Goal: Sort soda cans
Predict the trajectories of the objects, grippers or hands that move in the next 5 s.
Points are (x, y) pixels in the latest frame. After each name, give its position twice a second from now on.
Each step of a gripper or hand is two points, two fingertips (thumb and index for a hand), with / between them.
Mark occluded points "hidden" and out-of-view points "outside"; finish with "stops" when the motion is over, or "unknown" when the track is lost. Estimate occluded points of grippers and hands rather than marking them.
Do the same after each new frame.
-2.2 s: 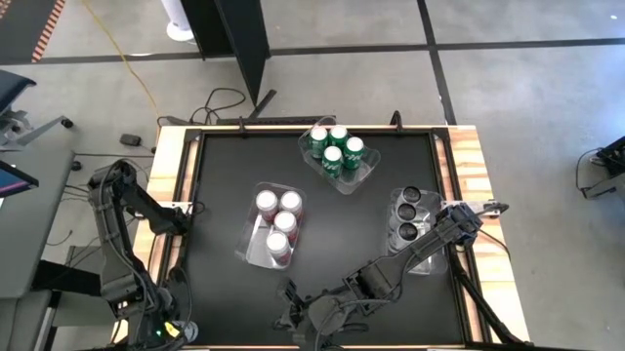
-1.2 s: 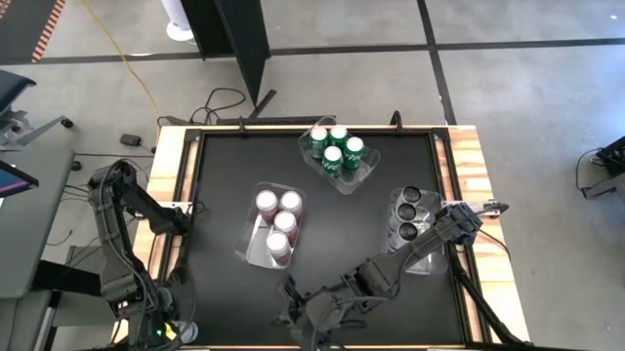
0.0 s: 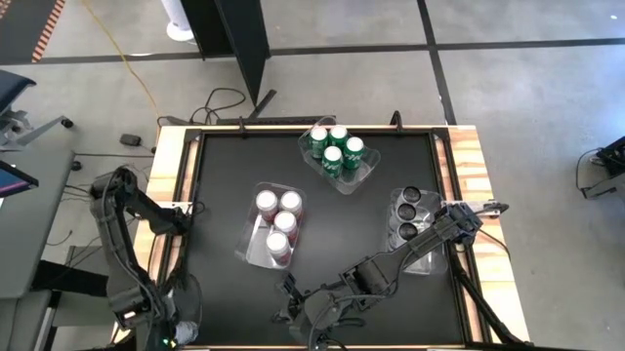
tall white and blue can: (177, 331) (177, 331) (176, 331) (184, 304) (270, 255) (338, 221) (333, 223) (317, 220) (310, 223) (315, 224) (324, 234)
left gripper: (176, 317)/(168, 347) (173, 320)/(169, 345) (172, 321)/(168, 344) (179, 294)/(178, 318) (264, 244)/(262, 267) (325, 208)/(319, 231) (321, 209)/(314, 232) (306, 206)/(301, 230) (299, 209)/(294, 233) (300, 208)/(295, 235) (299, 201)/(290, 241)
right gripper: (269, 321)/(275, 286) (269, 322)/(277, 287) (275, 327)/(288, 291) (294, 333)/(310, 302) (320, 347)/(342, 319) (367, 349)/(383, 331) (341, 304)/(382, 295) (314, 266)/(333, 248) (302, 238)/(315, 214) (307, 232)/(317, 210) (321, 245)/(329, 217)

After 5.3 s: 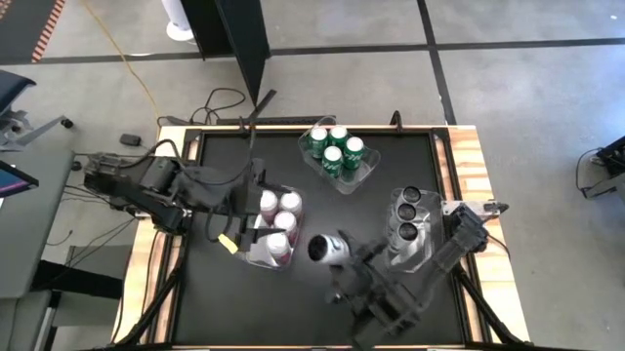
tall white and blue can: (334, 251) (338, 266) (287, 244) (273, 223) (269, 183) (346, 173) (407, 177) (413, 191) (420, 218) (423, 241) (420, 253)
left gripper: (292, 189)/(286, 231) (293, 191)/(294, 232) (278, 179)/(274, 223) (264, 163)/(261, 209) (242, 150)/(245, 197) (271, 146)/(275, 192) (329, 137)/(330, 184) (359, 130)/(358, 173) (366, 134)/(362, 171) (370, 155)/(365, 189) (378, 188)/(368, 219)
right gripper: (333, 265)/(341, 232) (341, 283)/(345, 247) (292, 259)/(294, 227) (278, 239)/(278, 207) (277, 199)/(272, 168) (346, 190)/(354, 162) (396, 190)/(418, 171) (401, 205)/(425, 185) (413, 234)/(423, 208) (415, 255)/(421, 229) (412, 266)/(417, 241)

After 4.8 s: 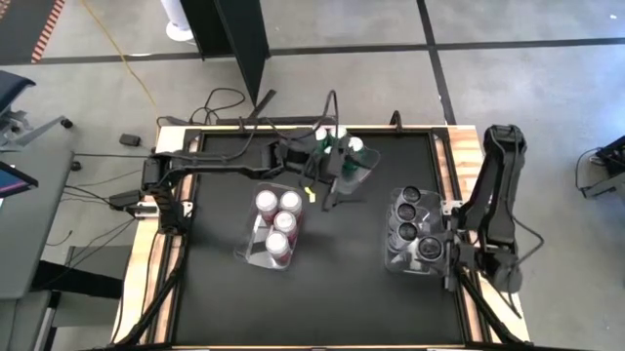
tall white and blue can: (424, 252) (417, 252) (414, 250) (415, 250) (415, 250) (415, 251) (411, 254) (408, 258) (410, 259) (410, 259) (413, 255)
left gripper: (372, 169)/(366, 201) (382, 199)/(369, 228) (384, 204)/(371, 232) (384, 204)/(371, 232) (384, 204)/(371, 232) (384, 205)/(370, 233) (383, 211)/(370, 239) (383, 217)/(369, 245) stops
right gripper: (415, 264)/(420, 240) (408, 265)/(414, 241) (405, 262)/(412, 239) (405, 262)/(412, 239) (405, 262)/(412, 239) (405, 263)/(412, 240) stops

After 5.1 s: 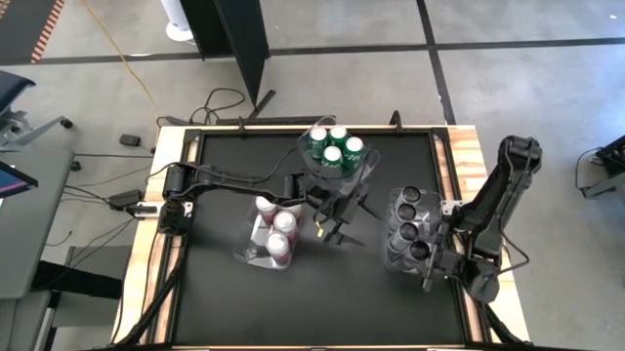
left gripper: (382, 219)/(367, 245) (382, 219)/(367, 245) (380, 201)/(367, 229) (360, 191)/(355, 207) (352, 187)/(349, 199) (341, 176)/(336, 187) (312, 152)/(307, 162) (289, 138)/(284, 146) (282, 145)/(277, 151) (276, 150)/(271, 155) (275, 151)/(271, 156)
right gripper: (403, 266)/(411, 243) (404, 269)/(417, 234) (406, 264)/(422, 225) (409, 253)/(428, 211) (401, 229)/(429, 186) (393, 204)/(416, 163) (386, 187)/(389, 151) (376, 172)/(368, 144) (367, 164)/(358, 142) stops

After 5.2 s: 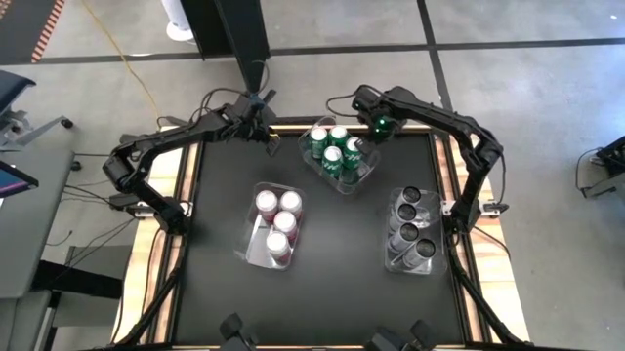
clear bin of green cans: (339, 158) (339, 158) (335, 160) (331, 162) (328, 164) (326, 166) (325, 166) (325, 166) (328, 171) (335, 187) (338, 195)
right gripper: (365, 161)/(355, 143) (361, 166)/(352, 149) (358, 171)/(349, 157) (355, 177)/(347, 165) (353, 180)/(346, 170) (353, 180)/(347, 172) (349, 199)/(344, 190) (349, 208)/(345, 195) (350, 216)/(347, 203) (351, 234)/(349, 223) (352, 245)/(350, 234)
human hand: outside outside outside outside outside outside outside outside outside (599, 267)/(590, 281) (585, 252)/(577, 260)

